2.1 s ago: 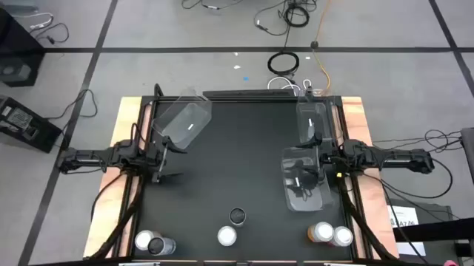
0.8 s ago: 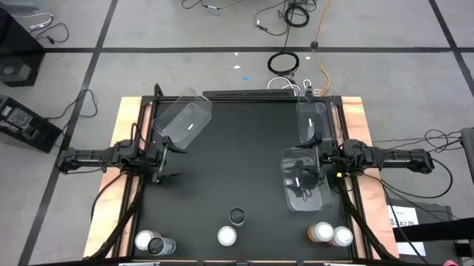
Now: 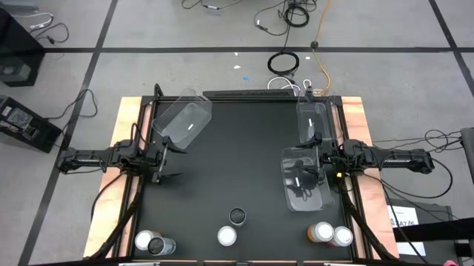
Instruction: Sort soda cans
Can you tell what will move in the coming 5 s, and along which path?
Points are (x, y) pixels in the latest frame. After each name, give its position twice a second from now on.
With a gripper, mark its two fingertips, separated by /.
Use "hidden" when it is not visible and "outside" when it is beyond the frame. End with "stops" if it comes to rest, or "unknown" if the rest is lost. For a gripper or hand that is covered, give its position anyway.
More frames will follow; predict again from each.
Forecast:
robot's left gripper: (187, 155)/(182, 175) (187, 155)/(182, 175) (187, 155)/(182, 175) (187, 155)/(182, 175) (187, 154)/(182, 174) (187, 153)/(180, 168) (186, 144)/(183, 156) (179, 129)/(182, 142) (182, 118)/(193, 133) (173, 100)/(186, 110) (167, 101)/(179, 109)

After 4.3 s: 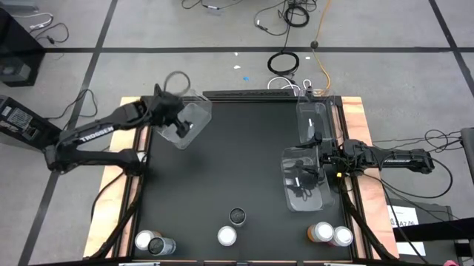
robot's left gripper: (180, 108)/(191, 121) (168, 100)/(180, 109) (167, 104)/(178, 113) (170, 107)/(176, 111) (167, 111)/(170, 113) (164, 111)/(164, 111) (164, 113)/(164, 113) (164, 108)/(168, 112) (164, 113)/(168, 116) (162, 114)/(165, 117) (163, 116)/(163, 117)

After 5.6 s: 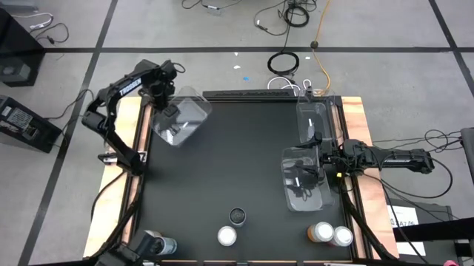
clear plastic bin: (181, 116) (187, 121) (197, 130) (207, 136) (215, 147) (217, 162) (214, 168) stops
robot's left gripper: (160, 113)/(160, 113) (164, 119)/(164, 119) (176, 131)/(176, 131) (187, 136)/(187, 136) (192, 150)/(192, 150) (200, 178)/(200, 178) (188, 181)/(188, 181) (191, 180)/(192, 180) stops

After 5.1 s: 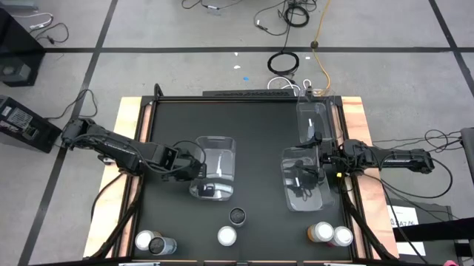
robot's left gripper: (193, 179)/(194, 179) (193, 179)/(196, 179) (192, 178)/(197, 178) (197, 164)/(201, 166) (196, 169)/(199, 173) (195, 171)/(199, 175) (198, 171)/(201, 175) (201, 168)/(202, 174) (201, 161)/(202, 167) (191, 158)/(192, 164) (196, 156)/(198, 162)
robot's right gripper: (296, 166)/(295, 147) (296, 166)/(295, 147) (296, 166)/(295, 147) (296, 166)/(295, 147) (296, 166)/(295, 147) (297, 166)/(295, 148) (298, 160)/(296, 145) (299, 147)/(301, 130) (281, 144)/(295, 136) (304, 160)/(322, 155) (314, 172)/(328, 169)

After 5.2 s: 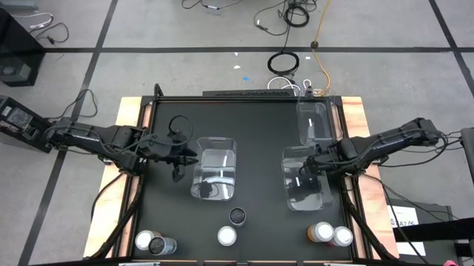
clear plastic bin: (307, 179) (299, 179) (278, 175) (261, 171) (255, 166) stops
robot's left gripper: (198, 156)/(199, 162) (198, 156)/(199, 162) (197, 163)/(197, 169) (186, 161)/(186, 167) (180, 164)/(178, 170) (180, 164)/(178, 170) (180, 163)/(178, 170) (179, 158)/(179, 164) stops
robot's right gripper: (313, 172)/(325, 170) (315, 172)/(316, 172) (292, 171)/(292, 171) (278, 161)/(278, 161) (272, 157)/(272, 157) (269, 159)/(269, 159) (267, 159)/(268, 159) (266, 157)/(270, 158) (283, 139)/(288, 139) (304, 119)/(309, 119) (323, 116)/(328, 115)

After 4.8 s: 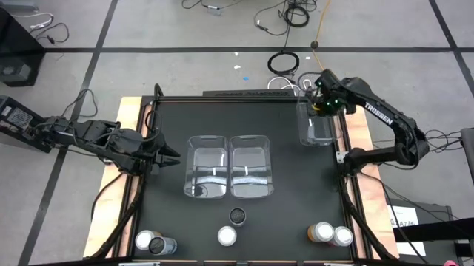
clear plastic bin: (316, 118) (316, 118) (316, 118) (316, 118) (312, 122) (301, 147) (298, 165) (297, 169) (296, 167) stops
robot's left gripper: (181, 157)/(181, 163) (181, 156)/(181, 163) (181, 155)/(181, 161) (181, 155)/(181, 161) (181, 155)/(181, 161) (169, 160)/(167, 167) (163, 154)/(161, 161) stops
robot's right gripper: (319, 114)/(324, 114) (321, 117)/(326, 116) (300, 114)/(304, 113) (297, 120)/(301, 120) (293, 129)/(293, 129) (279, 157)/(279, 157) (275, 175)/(275, 175) (274, 177)/(274, 177) (273, 175)/(274, 175) stops

